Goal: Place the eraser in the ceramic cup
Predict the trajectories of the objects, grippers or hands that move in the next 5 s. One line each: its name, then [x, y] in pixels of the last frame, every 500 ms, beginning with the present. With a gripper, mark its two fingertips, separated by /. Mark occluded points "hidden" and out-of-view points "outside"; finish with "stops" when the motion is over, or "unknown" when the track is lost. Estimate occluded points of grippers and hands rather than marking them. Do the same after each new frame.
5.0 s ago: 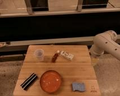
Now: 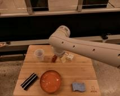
robot's right gripper: [63, 67]/[52, 57] [61, 67]/[49, 57] [59, 66]/[46, 58] [56, 65]/[41, 59] [52, 65]/[36, 61] [49, 66]/[33, 63] [46, 68]/[30, 67] [45, 69]/[29, 69] [44, 71]/[27, 72] [42, 72]/[26, 74] [41, 75]/[25, 78]

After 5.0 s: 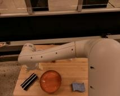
robot's right gripper: [41, 75]/[25, 78] [39, 77]/[23, 81] [38, 79]/[22, 83] [36, 80]/[21, 85] [35, 81]/[20, 86] [36, 82]/[21, 86] stops

